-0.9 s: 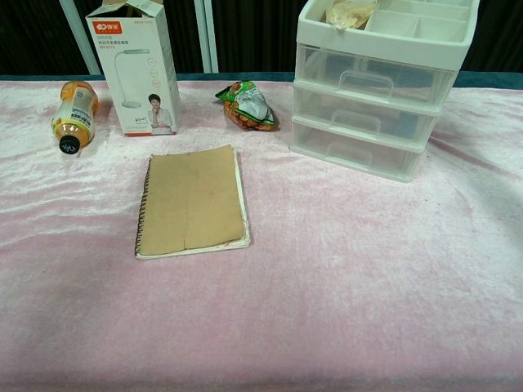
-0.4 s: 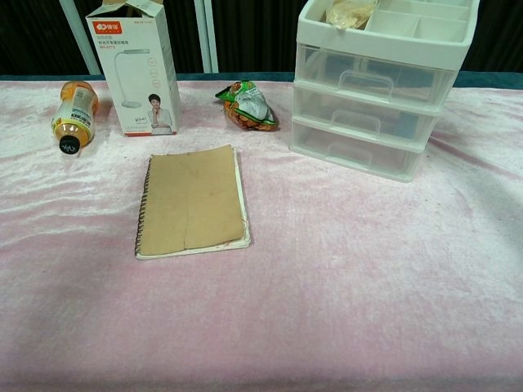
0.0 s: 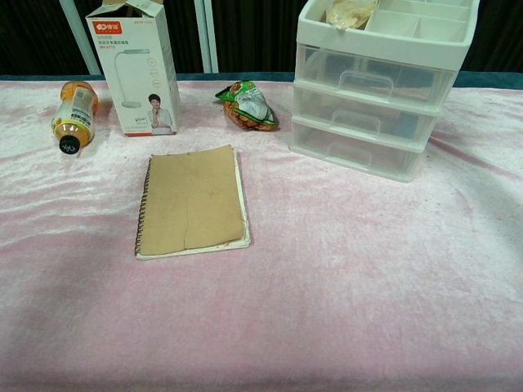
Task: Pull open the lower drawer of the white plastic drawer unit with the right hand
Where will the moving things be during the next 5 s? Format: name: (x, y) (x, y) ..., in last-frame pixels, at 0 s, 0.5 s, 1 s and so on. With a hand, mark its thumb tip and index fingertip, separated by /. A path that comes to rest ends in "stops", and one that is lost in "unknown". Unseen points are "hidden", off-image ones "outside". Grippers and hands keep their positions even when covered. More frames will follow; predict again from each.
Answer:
clear plastic drawer: (378, 67) (378, 67) (378, 67) (378, 67) (377, 67) (374, 66) (371, 65) (372, 65) (371, 65) (370, 65) (366, 65)
five-fingered robot hand: outside outside (518, 180)/(488, 77) (457, 175)/(441, 88) (398, 162)/(394, 96) (369, 144)/(371, 94) (351, 134)/(356, 88) (339, 126)/(343, 83) (331, 124)/(335, 84) (325, 122)/(332, 84) (320, 122)/(327, 83)

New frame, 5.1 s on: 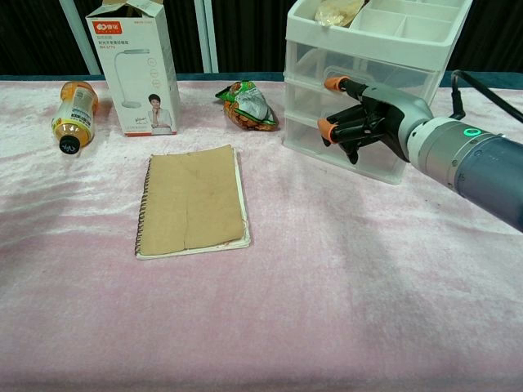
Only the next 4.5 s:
clear plastic drawer: (365, 65) (360, 69) (353, 73) (345, 77) (338, 82) (334, 88) (334, 102) stops
five-fingered robot hand: (319, 122)/(325, 83) (313, 131)/(318, 90) (304, 140)/(307, 96) (295, 150)/(297, 102) (288, 158)/(289, 107) (283, 168)/(282, 115) (288, 189)/(282, 140) (298, 227)/(287, 174) (357, 259)/(339, 203) (495, 253)/(488, 199)

